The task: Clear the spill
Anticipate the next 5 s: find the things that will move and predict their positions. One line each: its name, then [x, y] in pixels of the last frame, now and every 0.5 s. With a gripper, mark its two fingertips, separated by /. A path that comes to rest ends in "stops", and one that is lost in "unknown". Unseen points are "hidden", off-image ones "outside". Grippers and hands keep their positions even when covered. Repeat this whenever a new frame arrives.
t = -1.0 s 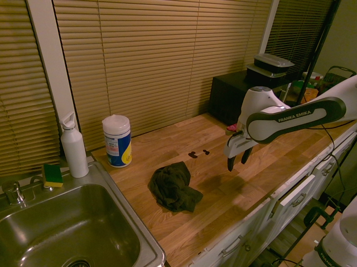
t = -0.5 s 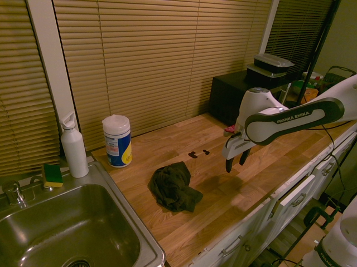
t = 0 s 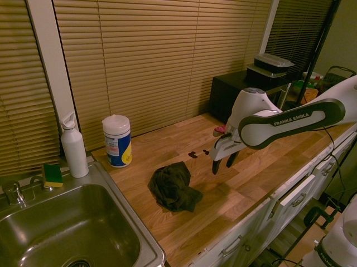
dark green cloth: [174, 188] [174, 188] [174, 188] [174, 188] [174, 188] [174, 188] [174, 188] [174, 187] [177, 179] [186, 167] [195, 157]
gripper: [228, 165]/[214, 172] [210, 172]/[196, 178] [195, 172]/[179, 178] [186, 178]/[170, 184] [186, 184]/[170, 191] [186, 184]/[170, 191] [184, 183]/[170, 190] [181, 182]/[173, 187] [182, 173]/[176, 176] [192, 159]/[187, 161] [205, 151]/[200, 152]

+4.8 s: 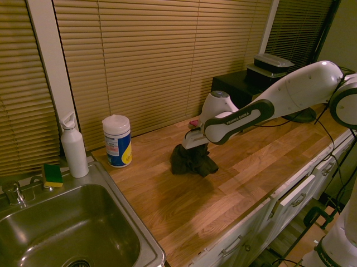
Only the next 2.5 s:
dark green cloth: [192, 159] [198, 154] [204, 150] [191, 159] [176, 178] [172, 184]
gripper: [200, 154]/[194, 156] [215, 144]/[210, 145] [215, 142]/[210, 143] [192, 155]/[186, 157] [178, 175]/[172, 178] [176, 180]/[169, 183]

